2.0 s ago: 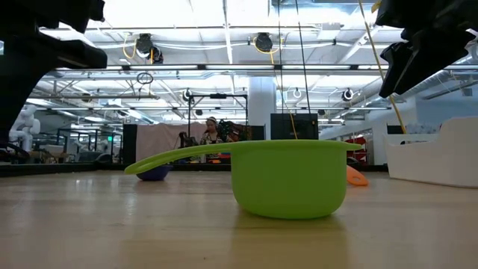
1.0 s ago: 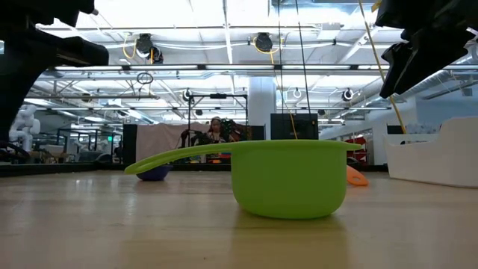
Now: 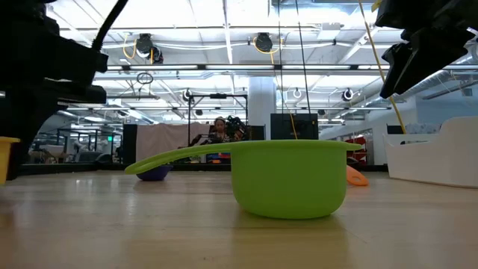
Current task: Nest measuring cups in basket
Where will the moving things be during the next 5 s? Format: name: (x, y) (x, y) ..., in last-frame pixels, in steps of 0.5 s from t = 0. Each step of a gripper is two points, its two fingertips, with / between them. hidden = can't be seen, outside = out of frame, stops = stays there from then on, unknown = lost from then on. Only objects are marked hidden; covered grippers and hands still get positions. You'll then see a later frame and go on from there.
yellow measuring cup: (0, 161) (6, 164) (81, 140) (177, 94) (240, 86) (256, 99) (261, 112) (255, 131) (260, 152) stops
robot's left gripper: (3, 183)/outside (41, 182)/(40, 182) (98, 173)/(98, 174) (199, 105)/(199, 105) (245, 90)/(245, 90) (252, 105)/(252, 105) (260, 118)/(260, 118) (258, 118)/(264, 117) (250, 115)/(260, 113) (192, 125)/(194, 128) (197, 141)/(199, 143)
robot's right gripper: (394, 92)/(382, 96) (394, 92)/(381, 96) (394, 92)/(381, 96) (394, 105)/(382, 107) (401, 126)/(388, 127) (384, 103)/(371, 108) (369, 43)/(355, 56) (369, 40)/(356, 52) (369, 40)/(356, 52) (356, 60)/(356, 60) (354, 84)/(354, 84)

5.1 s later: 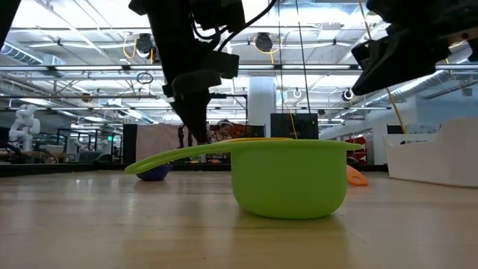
robot's left gripper: (203, 142)/(205, 144) (206, 143)/(208, 145) (204, 147)/(205, 149) (192, 178)/(193, 181) (212, 157)/(214, 158) (215, 155)/(218, 156) (229, 148)/(232, 146) (229, 148)/(232, 146) (216, 126)/(219, 125) (210, 58)/(207, 52) (179, 62)/(166, 53)
robot's right gripper: (354, 91)/(354, 91) (328, 92)/(328, 92) (313, 141)/(313, 141) (312, 146)/(311, 146) (297, 159)/(297, 159) (278, 160)/(278, 160) (265, 153)/(265, 153) (251, 147)/(251, 147) (260, 134)/(260, 134) (321, 93)/(321, 93) (347, 81)/(347, 81)

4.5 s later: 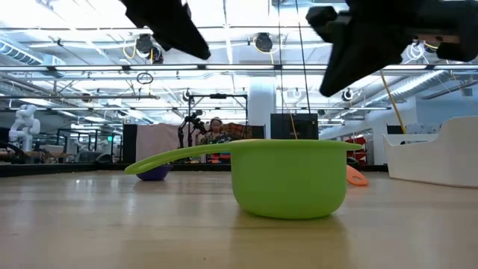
green measuring cup: (276, 175) (276, 175) (276, 175) (276, 175) (276, 175) (281, 171) (277, 172) (264, 170) (259, 146) (261, 111) (263, 76)
robot's left gripper: (210, 58)/(207, 52) (179, 62)/(166, 53) (212, 56)/(196, 48) (249, 70)/(236, 65) (248, 78)/(233, 75) (240, 127)/(222, 129) (249, 156)/(231, 161) (250, 159)/(235, 163) (236, 165)/(234, 165) (248, 128)/(248, 129) (269, 68)/(269, 68)
robot's right gripper: (321, 93)/(321, 93) (347, 81)/(347, 81) (372, 88)/(372, 88) (382, 89)/(382, 89) (382, 89)/(382, 89) (384, 90)/(384, 90) stops

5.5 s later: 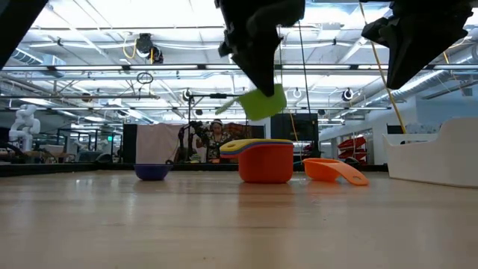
green measuring cup: (260, 103) (258, 120) (263, 140) (263, 147) stops
robot's left gripper: (270, 94)/(271, 94) (270, 112)/(271, 112) (277, 110)/(288, 108) (237, 116)/(243, 120) (219, 118)/(221, 121) (216, 129)/(216, 129) (198, 159)/(198, 159) (209, 152)/(209, 152) (215, 152)/(215, 152) (195, 148)/(195, 149) (215, 128)/(215, 128)
robot's right gripper: (392, 88)/(392, 88) (391, 88)/(391, 88) (391, 88)/(391, 88) (391, 88)/(391, 88) (397, 99)/(397, 99) (409, 113)/(409, 113) (395, 68)/(395, 68) (391, 67)/(391, 67) (388, 68)/(388, 68) (383, 71)/(383, 71) (357, 97)/(357, 97)

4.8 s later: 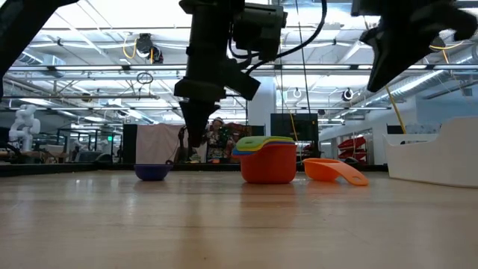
teal measuring cup: (321, 167) (321, 167) (321, 167) (321, 167) (321, 167) (321, 167) (321, 167) (321, 167) (321, 167) (322, 167) (318, 158)
robot's left gripper: (197, 147)/(197, 147) (235, 67)/(235, 67) (230, 16)/(230, 15) outside outside outside (242, 3)/(243, 1) (243, 12)/(244, 10) (245, 13)/(246, 11) (246, 12)/(247, 10) (244, 17)/(245, 15)
robot's right gripper: (368, 91)/(368, 91) (342, 100)/(342, 100) (320, 77)/(320, 77) (319, 110)/(319, 110) (320, 133)/(319, 133) (331, 137)/(328, 135) (329, 144)/(325, 142) (330, 152)/(328, 150) (335, 161)/(332, 160) (335, 177)/(332, 175) (332, 171)/(332, 171)

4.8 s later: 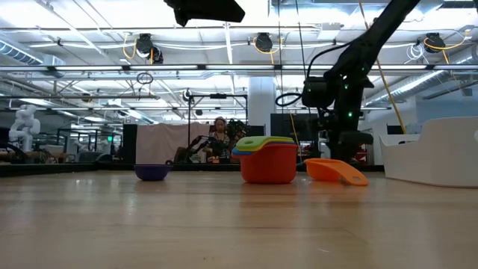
teal measuring cup: (323, 167) (311, 143) (298, 108) (291, 69) (285, 67) (277, 78) (269, 83) (265, 94) (261, 105) (261, 123) (261, 141)
robot's left gripper: (244, 16)/(245, 14) (244, 17)/(245, 15) (244, 17)/(245, 15) (248, 10)/(250, 8) outside outside outside outside outside outside outside
robot's right gripper: (334, 178)/(332, 177) (324, 156)/(324, 156) (305, 118)/(305, 118) (306, 82)/(306, 82) (300, 81)/(300, 81) (290, 99)/(290, 99) (284, 100)/(284, 100) (290, 124)/(290, 124) (280, 123)/(280, 123) (281, 130)/(274, 128) (285, 132)/(270, 127)

